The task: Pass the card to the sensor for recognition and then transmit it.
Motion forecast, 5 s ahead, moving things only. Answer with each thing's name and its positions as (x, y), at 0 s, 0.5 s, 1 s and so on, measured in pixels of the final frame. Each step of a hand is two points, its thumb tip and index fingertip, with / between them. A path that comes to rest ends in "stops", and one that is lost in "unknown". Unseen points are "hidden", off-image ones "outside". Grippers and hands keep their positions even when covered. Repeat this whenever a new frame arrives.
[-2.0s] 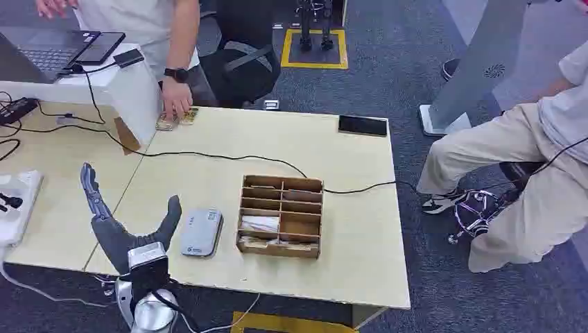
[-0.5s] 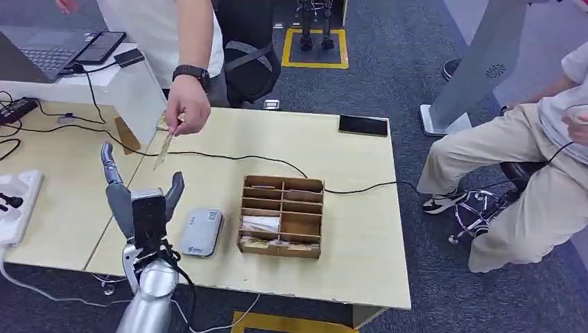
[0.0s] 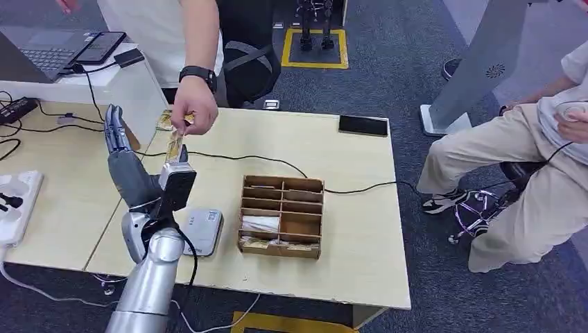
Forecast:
yellow printed card: (175, 143) (166, 128) (172, 130) (155, 158) (151, 182) (164, 201) (191, 221) (198, 226) (205, 228) (209, 228) (193, 197)
robot hand: (175, 158)/(118, 108) (159, 140)/(155, 135) (163, 142)/(153, 137) (149, 166)/(143, 160) (147, 187)/(144, 181) (162, 205)/(158, 199) (189, 224)/(186, 217) (198, 230)/(194, 223) (204, 235)/(202, 227) (211, 236)/(208, 229) (190, 203)/(184, 197)
standing person's right-side hand with watch: (188, 121)/(179, 132) (181, 109)/(172, 119) (175, 118)/(187, 128) (183, 84)/(191, 91) (187, 73)/(192, 80) (175, 138)/(183, 151) (179, 192)/(189, 212) (175, 137)/(187, 152) (187, 112)/(197, 123) (177, 110)/(188, 121) (171, 103)/(181, 117)
standing person's left-side hand: (77, 4)/(70, 12) (79, 6)/(71, 14) (82, 7)/(73, 14) (60, 4)/(51, 10) outside outside outside outside outside outside outside
seated person's hand: (568, 114)/(556, 118) (566, 114)/(554, 119) (579, 129)/(569, 133) (566, 162)/(557, 166) (552, 179)/(544, 184) (535, 181)/(530, 187) (529, 181)/(526, 186) (524, 181)/(518, 186) (522, 182)/(515, 187) (530, 163)/(522, 168) (545, 98)/(538, 107)

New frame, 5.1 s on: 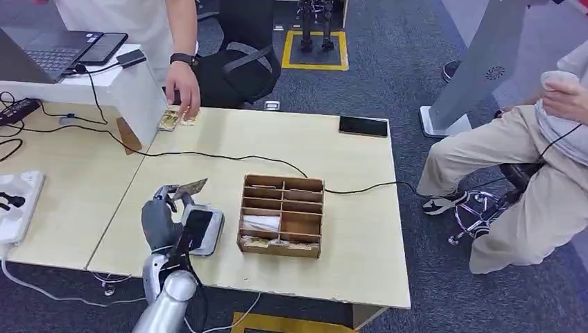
yellow printed card: (189, 190) (197, 115) (204, 101) (202, 109) (188, 116) stops
robot hand: (185, 195)/(177, 189) (192, 122)/(180, 114) (196, 106)/(177, 85) (202, 107)/(169, 66) (210, 146)/(169, 95) (233, 210)/(189, 149) (247, 244)/(227, 182) (246, 256)/(216, 187) (246, 261)/(204, 185) (259, 245)/(220, 178) (245, 217)/(193, 162)
standing person's right-side hand with watch: (170, 101)/(179, 116) (168, 102)/(193, 114) (211, 97)/(218, 111) (211, 107)/(217, 117) (184, 117)/(190, 126) (170, 120)/(178, 128) (160, 120)/(167, 129) (158, 121)/(165, 131) (161, 122)/(169, 130) (178, 115)/(186, 124) (180, 116)/(187, 125)
seated person's hand: (548, 83)/(542, 93) (516, 50)/(511, 57) (513, 51)/(508, 59) (545, 69)/(541, 78) (586, 98)/(584, 106) outside outside outside outside (587, 117)/(583, 125) (583, 115)/(577, 123)

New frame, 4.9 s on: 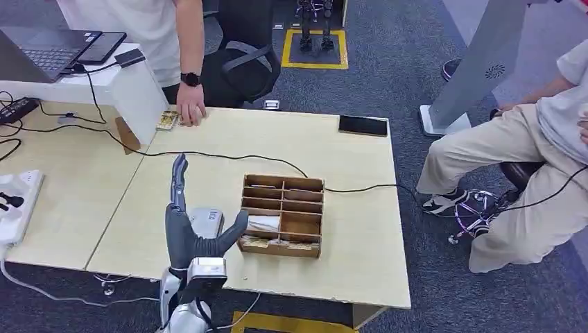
yellow printed card: (254, 243) (254, 243) (254, 243) (254, 243) (254, 243) (254, 243) (254, 243) (254, 245) (253, 252) (253, 258) (253, 259)
wooden compartment organizer: (280, 216) (280, 216) (280, 216) (280, 216) (280, 216) (280, 216) (280, 216) (279, 217) (275, 223) (272, 228) (274, 228)
robot hand: (244, 212)/(184, 156) (246, 241)/(228, 184) (244, 254)/(245, 198) (243, 258)/(249, 204) (243, 261)/(252, 210) (244, 262)/(255, 213) (244, 265)/(258, 221) (244, 265)/(257, 228) (242, 257)/(248, 243) (245, 257)/(252, 238) (246, 271)/(259, 220)
seated person's hand: (584, 115)/(579, 123) (576, 116)/(569, 123) (571, 117)/(563, 123) (567, 116)/(559, 124) (563, 116)/(555, 124) (561, 116)/(553, 124) (560, 117)/(552, 124) stops

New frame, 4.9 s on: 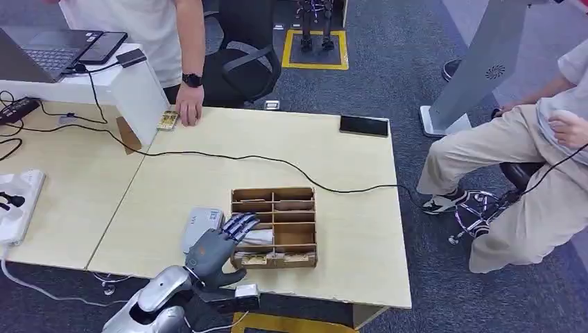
robot hand: (244, 271)/(258, 221) (252, 269)/(261, 217) (260, 266)/(263, 214) (266, 264)/(266, 211) (260, 267)/(265, 214) (257, 270)/(264, 218) (255, 271)/(266, 224) (253, 272)/(269, 230) (252, 275)/(272, 234) (254, 279)/(274, 239) (255, 281)/(277, 244)
standing person's right-side hand with watch: (176, 114)/(185, 124) (195, 137)/(204, 149) (213, 161)/(223, 173) (229, 179)/(240, 193) (227, 173)/(244, 187) (195, 140)/(206, 154) (186, 124)/(196, 137) (177, 108)/(185, 120) (170, 99)/(177, 110) (166, 98)/(171, 109) (166, 98)/(172, 109)
seated person's hand: (557, 114)/(549, 122) (558, 111)/(551, 119) (560, 109)/(553, 116) (560, 107)/(553, 113) (559, 112)/(551, 121) (561, 114)/(554, 123) (564, 115)/(556, 124) (566, 116)/(558, 125) (566, 117)/(559, 126) (559, 121)/(552, 128) (550, 126)/(542, 133)

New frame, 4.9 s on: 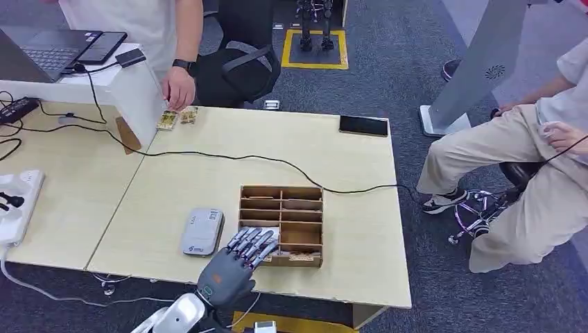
yellow printed card: (257, 257) (257, 257) (257, 257) (257, 257) (257, 257) (259, 261) (260, 262) (251, 226) (237, 165) (222, 105) (228, 101)
robot hand: (254, 281)/(277, 245) (259, 279)/(277, 241) (263, 277)/(278, 237) (265, 275)/(278, 235) (262, 266)/(266, 254) (259, 268)/(263, 258) (265, 266)/(269, 256) (257, 229)/(258, 219) (241, 169)/(237, 158) (224, 109)/(216, 98) (223, 102)/(198, 62)
standing person's right-side hand with watch: (166, 98)/(172, 109) (165, 97)/(171, 109) (164, 96)/(170, 108) (164, 84)/(166, 95) (145, 29)/(151, 37) (114, 24)/(125, 43) (124, 21)/(138, 39) (151, 38)/(165, 56) (190, 69)/(200, 85) (230, 99)/(236, 115) (232, 95)/(240, 105)
seated person's hand: (550, 126)/(542, 133) (548, 125)/(539, 133) (545, 124)/(537, 133) (543, 126)/(535, 134) (540, 129)/(533, 137) (540, 129)/(533, 137) (552, 116)/(543, 125) (546, 93)/(537, 102) (529, 62)/(521, 71) (511, 31)/(505, 40) (542, 24)/(534, 34)

